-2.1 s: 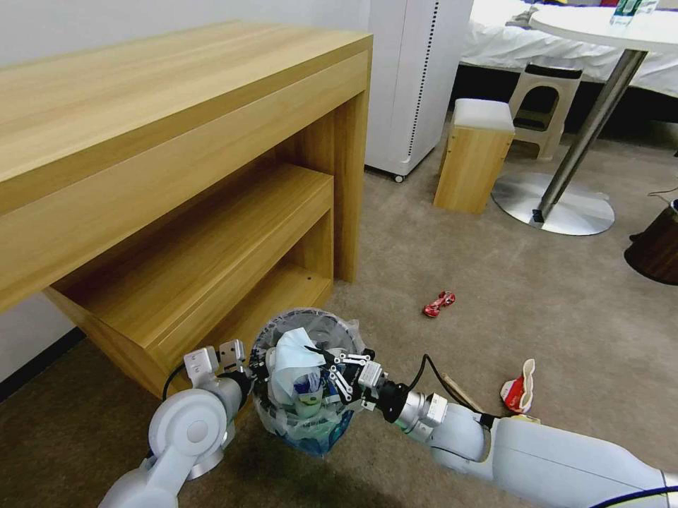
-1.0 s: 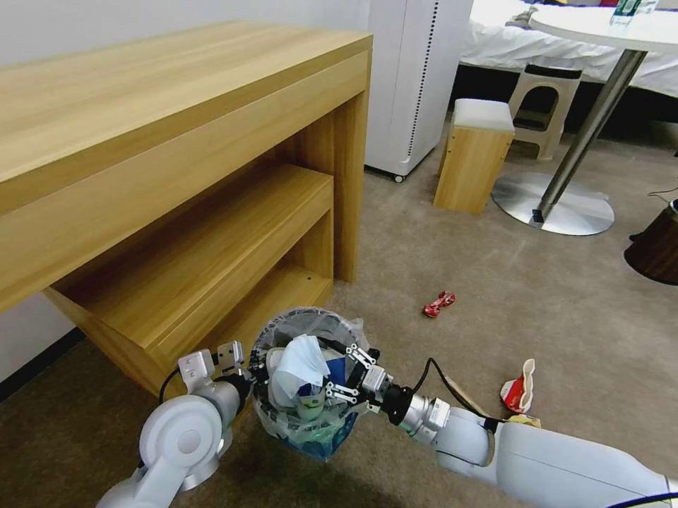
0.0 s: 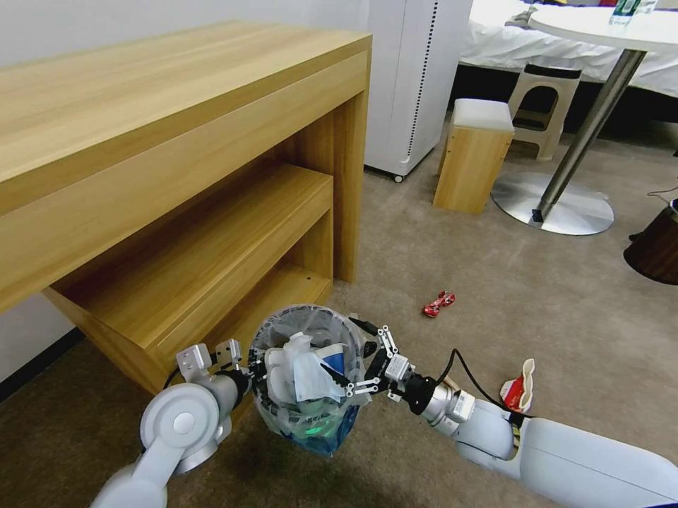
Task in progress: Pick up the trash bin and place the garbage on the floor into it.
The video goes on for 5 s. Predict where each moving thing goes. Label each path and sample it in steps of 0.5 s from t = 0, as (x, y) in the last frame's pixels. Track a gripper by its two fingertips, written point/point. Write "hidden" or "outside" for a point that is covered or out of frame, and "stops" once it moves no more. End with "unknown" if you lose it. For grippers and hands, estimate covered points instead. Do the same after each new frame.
trash bin with plastic liner: (307, 378) (311, 382) (313, 387) (306, 384) (300, 374) (294, 369) (293, 371) (289, 371) (289, 375) (290, 377) (291, 380)
light blue face mask: (317, 378) (331, 373) (342, 369) (334, 367) (330, 358) (324, 354) (323, 355) (320, 356) (321, 359) (322, 362) (323, 364)
crushed red and white paper cup: (518, 389) (518, 389) (518, 389) hidden (518, 389) (518, 389) (518, 389) (514, 387) (500, 379) (481, 369) (468, 364)
robot's left gripper: (266, 365)/(266, 365) (276, 368)/(276, 368) (274, 372)/(275, 371) (267, 372)/(268, 372) (260, 360)/(260, 359) (251, 357)/(251, 357) (251, 357)/(251, 357) (246, 357)/(246, 357) (247, 362)/(248, 362) (248, 364)/(248, 364) (249, 368)/(249, 368)
robot's right gripper: (351, 321)/(323, 367) (355, 318)/(325, 362) (364, 286)/(328, 325) (407, 246)/(366, 276) (544, 211)/(487, 223) (676, 274)/(605, 264) outside/(614, 286) outside/(609, 285) (670, 296)/(601, 288) (663, 297)/(598, 290) (663, 300)/(592, 293)

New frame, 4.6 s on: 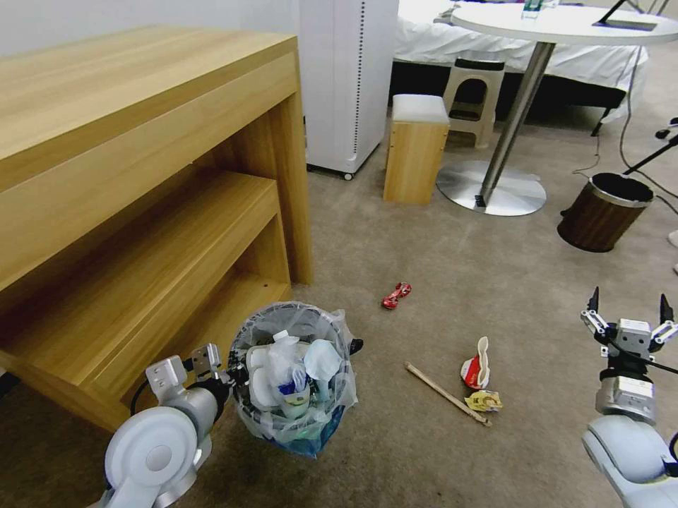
crushed red and white paper cup: (477, 367) (466, 363) (457, 359) (452, 356) (448, 356) (448, 356) (448, 356) (448, 356) (447, 356) (443, 356) (430, 359)
robot's right gripper: (663, 297)/(597, 290) (661, 302)/(590, 294) (660, 300)/(589, 292) (665, 301)/(592, 294) (651, 298)/(579, 292) (630, 294)/(560, 290) (627, 294)/(558, 290) (627, 296)/(558, 291) (625, 298)/(556, 293) stops

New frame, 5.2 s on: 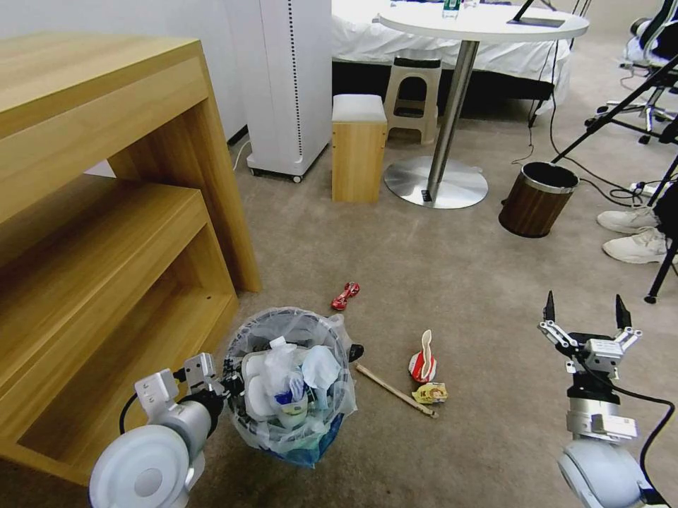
trash bin with plastic liner: (288, 385) (289, 385) (290, 386) (290, 387) (290, 387) (290, 387) (290, 387) (290, 387) (291, 389) (294, 393) (295, 397)
light blue face mask: (320, 367) (320, 368) (321, 369) (321, 370) (322, 370) (321, 370) (321, 370) (321, 370) (320, 373) (322, 377) (324, 381)
crushed red and white paper cup: (423, 360) (421, 362) (421, 362) (421, 362) (421, 362) (420, 363) (420, 366) (422, 379) stops
robot's left gripper: (244, 371)/(244, 371) (245, 372)/(246, 372) (247, 372)/(247, 372) (246, 373)/(247, 373) (246, 373)/(246, 373) (246, 373)/(246, 373) (246, 373)/(246, 373) (247, 373)/(247, 373) (245, 376)/(245, 376) (249, 380)/(250, 380) (252, 384)/(252, 384)
robot's right gripper: (619, 298)/(551, 294) (617, 299)/(550, 295) (618, 297)/(551, 293) (632, 298)/(562, 294) (636, 301)/(565, 296) (637, 300)/(566, 295) (636, 300)/(566, 296) (629, 302)/(560, 298) (614, 295)/(547, 299) (601, 318)/(542, 327) (541, 335)/(491, 343)

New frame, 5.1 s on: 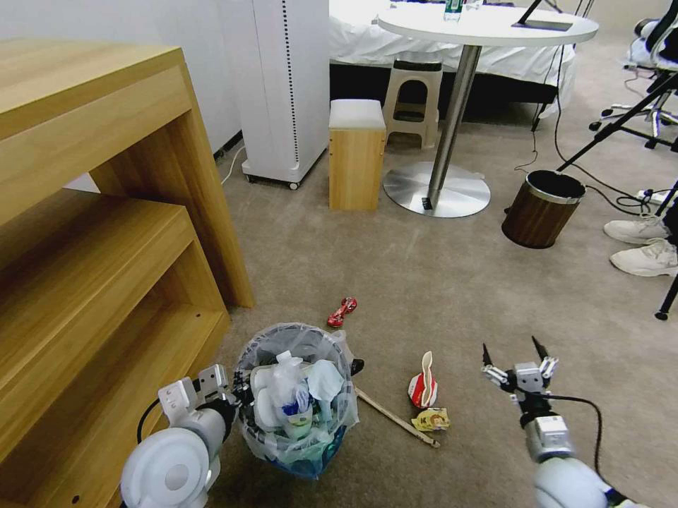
trash bin with plastic liner: (296, 398) (295, 409) (296, 412) (301, 412) (300, 412) (297, 405) (295, 397) (295, 395) (297, 396) stops
robot's right gripper: (533, 338)/(484, 346) (524, 358)/(476, 357) (502, 335)/(457, 332) (494, 339)/(452, 334) (464, 343)/(425, 334) (455, 366)/(416, 357) (459, 405)/(417, 400) (446, 405)/(405, 402) (448, 397)/(408, 394) (441, 388)/(402, 387) (438, 387)/(402, 385)

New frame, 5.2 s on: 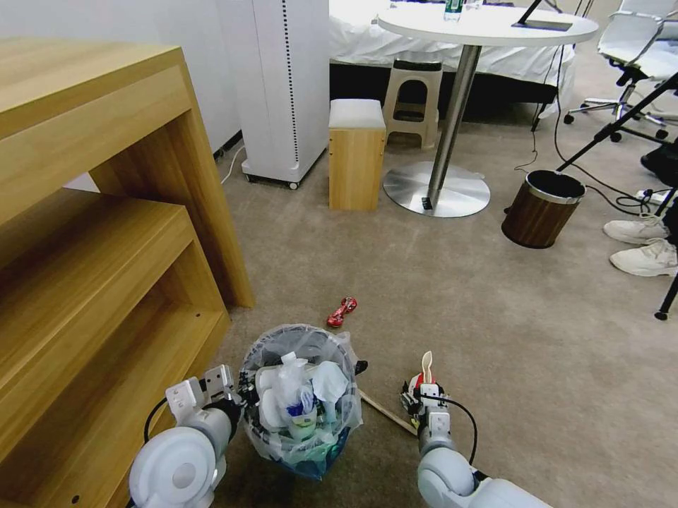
crushed red and white paper cup: (423, 382) (420, 382) (421, 380) (433, 367) (453, 341) (433, 280) (407, 275) (377, 309) (346, 330) (316, 342) (287, 359)
robot's right gripper: (436, 384)/(405, 383) (431, 383)/(414, 383) (426, 384)/(425, 384) (434, 377)/(434, 377) (462, 338)/(462, 338) (455, 268)/(454, 268) (416, 273)/(416, 273) (385, 318)/(385, 318) (378, 336)/(378, 337) (336, 346)/(336, 346) (303, 361)/(303, 362)

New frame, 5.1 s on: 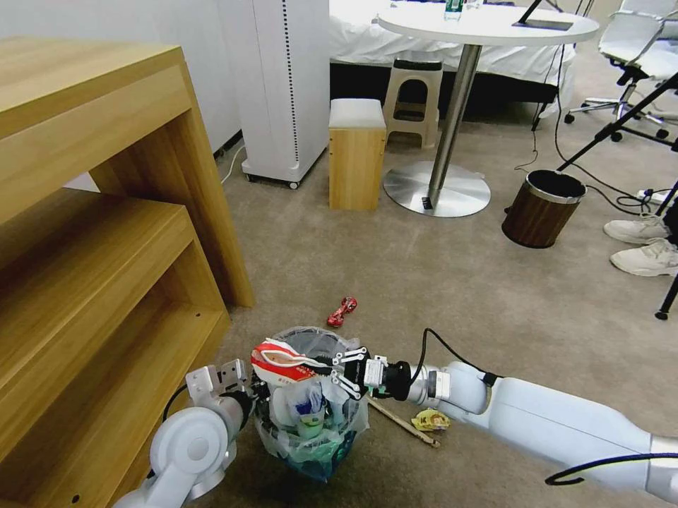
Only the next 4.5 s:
crushed red and white paper cup: (281, 363) (282, 378) (283, 384) (288, 384) (295, 383) (302, 381) (303, 382) (302, 383) (299, 383) (295, 381)
robot's right gripper: (302, 365)/(302, 365) (300, 382)/(300, 382) (300, 385)/(300, 385) (310, 377)/(308, 388) (324, 353)/(315, 390) (330, 342)/(316, 395) (311, 328)/(292, 385) (307, 319)/(285, 377) (344, 260)/(308, 303) (432, 217)/(389, 246)

